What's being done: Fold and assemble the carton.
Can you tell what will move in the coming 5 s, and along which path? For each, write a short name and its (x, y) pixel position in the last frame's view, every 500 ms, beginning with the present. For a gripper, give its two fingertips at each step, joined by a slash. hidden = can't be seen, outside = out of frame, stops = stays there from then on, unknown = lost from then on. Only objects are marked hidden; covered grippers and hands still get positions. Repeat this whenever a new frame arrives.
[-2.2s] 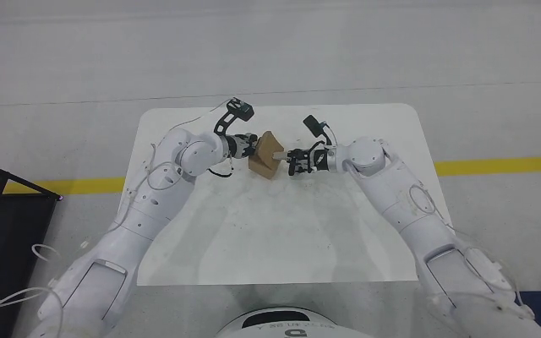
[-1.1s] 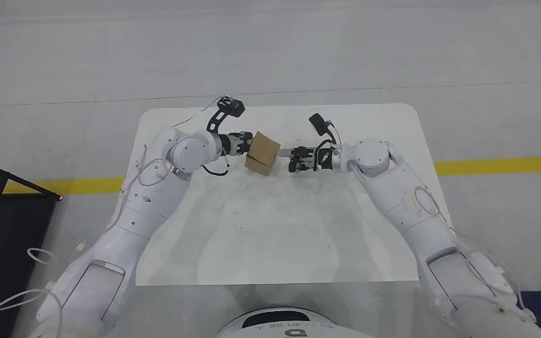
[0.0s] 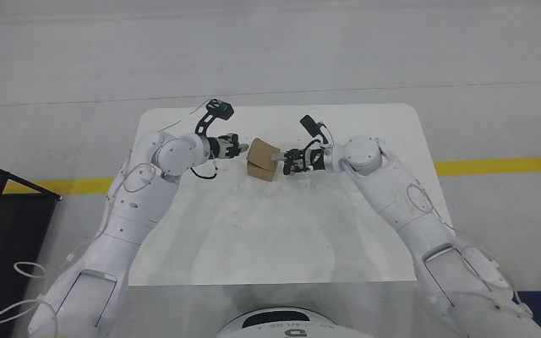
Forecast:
robot's left gripper: (237, 142)/(251, 149) (242, 148)/(256, 154) (244, 148)/(256, 153) (247, 151)/(258, 156) (250, 153)/(260, 158) (249, 151)/(257, 155) (243, 142)/(252, 147) (248, 146)/(257, 151) (246, 144)/(258, 152) (242, 148)/(255, 157) (247, 156)/(258, 164)
robot's right gripper: (270, 155)/(284, 167) (267, 156)/(282, 167) (267, 156)/(281, 167) (267, 156)/(281, 167) (267, 157)/(281, 167) (268, 158)/(281, 168) (268, 158)/(280, 167) (269, 158)/(281, 167) (270, 156)/(281, 166) (277, 152)/(287, 161) (281, 151)/(291, 161)

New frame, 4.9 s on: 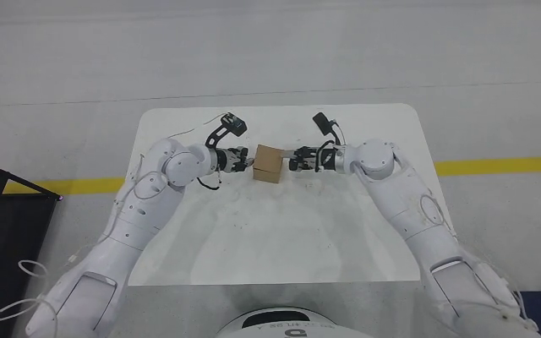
small brown cardboard carton: (268, 164) (272, 165) (272, 165) (272, 165) (271, 164) (272, 165) (269, 165) (267, 166) (267, 166) (276, 171) (280, 172)
robot's left gripper: (246, 155)/(257, 163) (246, 156)/(258, 164) (198, 121)/(220, 123) (192, 121)/(216, 121) (192, 121)/(216, 121) (192, 121)/(216, 121) (192, 121)/(216, 121) (200, 143)/(230, 161) (210, 137)/(242, 167) (228, 141)/(257, 174) (239, 147)/(267, 182)
robot's right gripper: (280, 152)/(290, 162) (297, 146)/(299, 148) (270, 145)/(270, 145) (265, 152)/(265, 152) (263, 154)/(263, 154) (277, 148)/(277, 148) (290, 166)/(290, 166) (297, 160)/(297, 160) (317, 163)/(317, 163) (323, 164)/(323, 165) (327, 165)/(327, 165)

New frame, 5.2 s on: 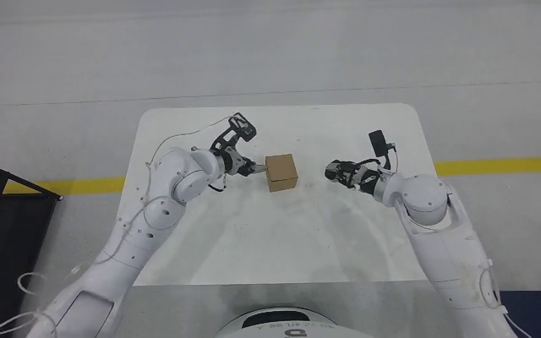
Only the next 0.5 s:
robot's left gripper: (235, 139)/(266, 171) (205, 112)/(244, 140)
robot's right gripper: (326, 166)/(326, 166) (318, 162)/(329, 177)

